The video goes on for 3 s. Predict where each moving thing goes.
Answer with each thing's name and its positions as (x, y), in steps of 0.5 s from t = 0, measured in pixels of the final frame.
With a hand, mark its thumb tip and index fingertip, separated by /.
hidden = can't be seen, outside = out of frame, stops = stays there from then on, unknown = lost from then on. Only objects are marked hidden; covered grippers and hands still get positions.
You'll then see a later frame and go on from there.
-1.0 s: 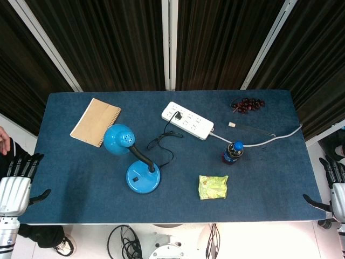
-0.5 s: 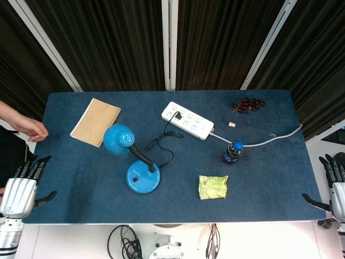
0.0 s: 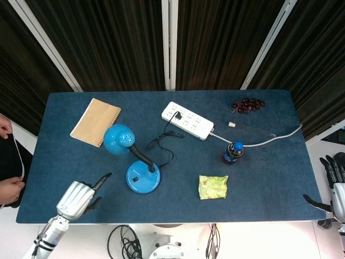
left robot hand: (101, 197)/(111, 173) (121, 201)/(137, 179) (120, 198)/(137, 179) (120, 198)/(137, 179) (119, 197)/(135, 177) (94, 189)/(100, 166) (58, 180)/(54, 153)
human hand on the left: (6, 138)/(11, 133) (6, 129)/(13, 127) (8, 151)/(14, 148) (1, 184)/(5, 181) outside outside outside

